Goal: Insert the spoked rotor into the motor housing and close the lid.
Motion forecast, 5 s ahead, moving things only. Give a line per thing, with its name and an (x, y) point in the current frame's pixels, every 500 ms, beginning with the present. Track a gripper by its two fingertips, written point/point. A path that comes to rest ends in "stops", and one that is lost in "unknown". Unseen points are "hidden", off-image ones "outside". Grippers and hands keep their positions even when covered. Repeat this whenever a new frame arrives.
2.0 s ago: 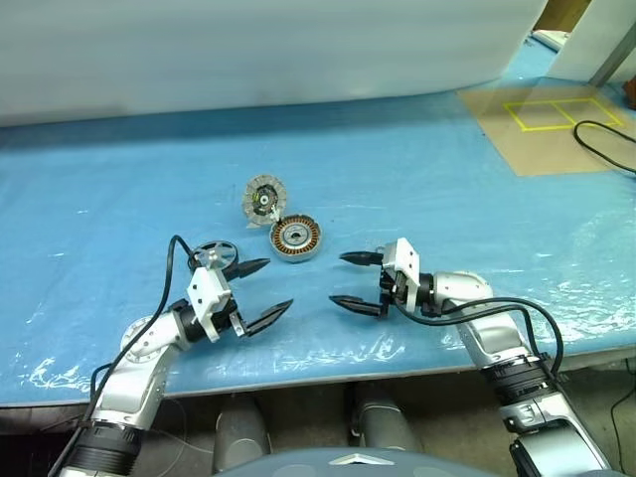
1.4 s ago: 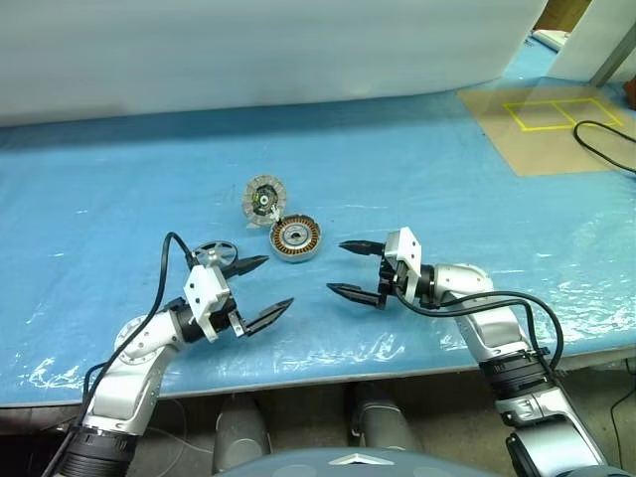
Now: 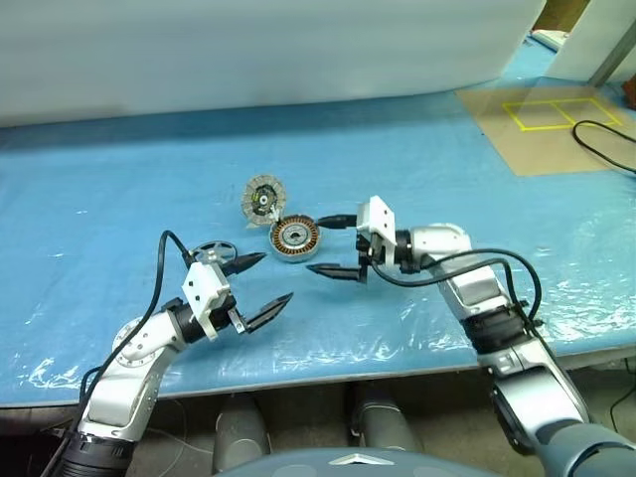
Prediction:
motor housing with copper coils: (295, 237) (295, 237) (295, 237) (296, 236) (298, 244) (303, 264) (301, 270) stops
round lid with circuit board: (264, 199) (264, 199) (264, 199) (269, 195) (272, 201) (274, 220) (274, 224) stops
left gripper: (266, 253)/(293, 292) (262, 259)/(290, 297) (259, 264)/(287, 302) (258, 264)/(286, 302) (259, 264)/(287, 301) (260, 262)/(287, 299) (261, 261)/(287, 298) stops
right gripper: (315, 223)/(305, 266) (301, 225)/(304, 264) (296, 234)/(302, 268) (301, 241)/(307, 257) (303, 248)/(309, 265) (308, 268)/(312, 286) (304, 270)/(308, 295) (297, 253)/(300, 293) (320, 213)/(311, 247) (363, 216)/(345, 242) (382, 237)/(364, 257)

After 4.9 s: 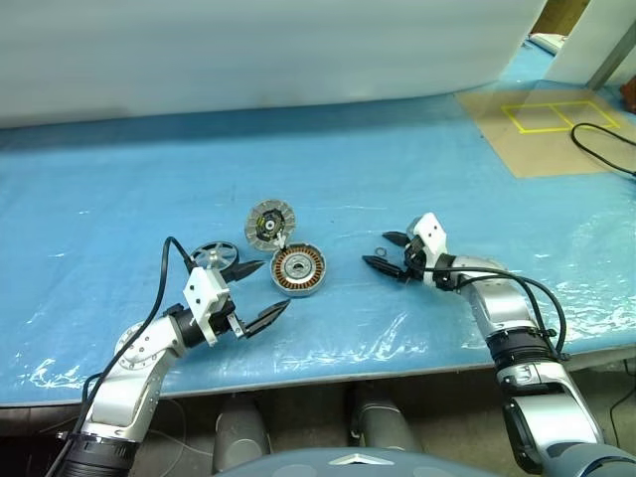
small dark washer: (381, 251) (381, 250) (328, 231) (315, 237) (316, 241) (310, 246) (300, 253) (296, 258) (293, 261) stops
left gripper: (265, 261)/(290, 299) (264, 262)/(289, 300) (257, 264)/(284, 300) (254, 268)/(282, 304) stops
right gripper: (382, 235)/(362, 257) (383, 245)/(376, 253) (329, 225)/(324, 235) (316, 232)/(313, 243) (316, 236)/(314, 247) (310, 240)/(308, 252) (301, 247)/(298, 260) (297, 252)/(294, 265) (294, 255)/(291, 266) stops

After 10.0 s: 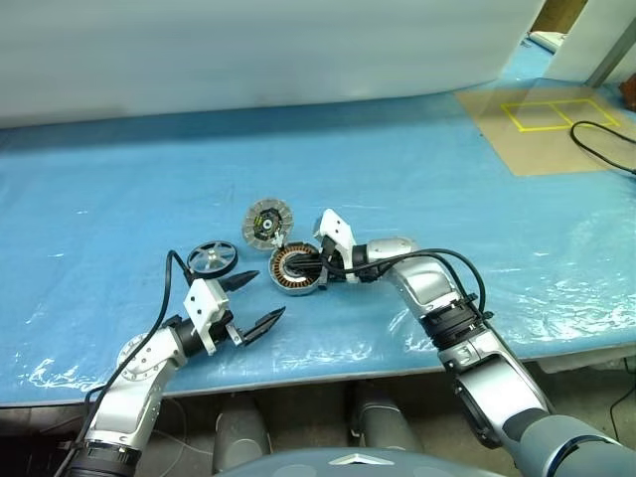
left gripper: (260, 271)/(286, 306) (260, 271)/(286, 307) (257, 276)/(284, 310) (246, 273)/(276, 304) (231, 276)/(264, 294) (214, 280)/(246, 279) (207, 287)/(232, 278) (186, 239)/(214, 250) (186, 218)/(206, 241) (192, 221)/(201, 248) (199, 228)/(200, 258)
right gripper: (287, 260)/(285, 265) (291, 261)/(289, 267) (292, 263)/(291, 268) (287, 262)/(285, 267) (280, 254)/(278, 259) (279, 250)/(278, 255) (282, 249)/(281, 254) (285, 252)/(284, 257) (286, 257)/(285, 262) (277, 257)/(276, 262) (269, 256)/(268, 261)

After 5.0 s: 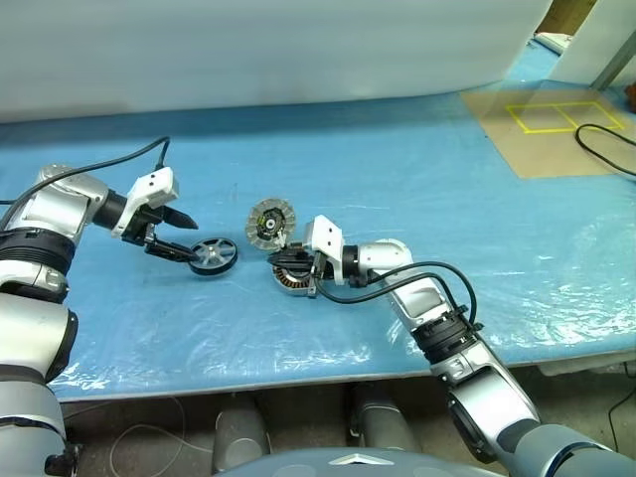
left gripper: (199, 228)/(200, 258) (211, 230)/(212, 259) (219, 235)/(217, 263) (224, 237)/(221, 264) (222, 237)/(218, 266) (219, 238)/(214, 267) (219, 240)/(216, 270) (220, 243)/(217, 271) (223, 239)/(221, 266) (225, 233)/(224, 258) (225, 237)/(223, 258)

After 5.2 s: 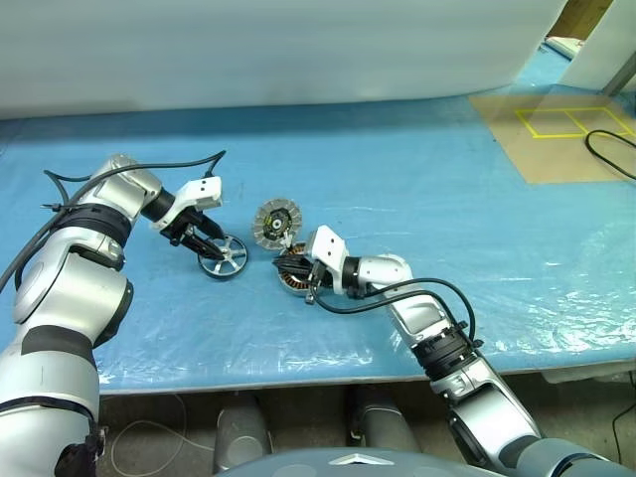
spoked rotor: (223, 256) (222, 256) (219, 256) (219, 255) (219, 256) (221, 256) (222, 256) (211, 253) (208, 249) (237, 248) (266, 248)
left gripper: (225, 238)/(223, 258) (230, 241)/(227, 262) (229, 240)/(226, 262) (229, 237)/(226, 259) (227, 238)/(224, 259) (225, 241)/(222, 260) (223, 243)/(220, 261) (213, 239)/(209, 257) (210, 235)/(205, 254) (238, 235)/(234, 254) (265, 234)/(263, 253)
right gripper: (274, 258)/(273, 262) (274, 258)/(273, 262) (274, 258)/(273, 262) (274, 258)/(273, 262) (275, 258)/(273, 262) (275, 258)/(273, 262) (275, 257)/(273, 261) (286, 255)/(284, 260) (298, 253)/(296, 261) (313, 255)/(309, 272) (327, 258)/(322, 283)

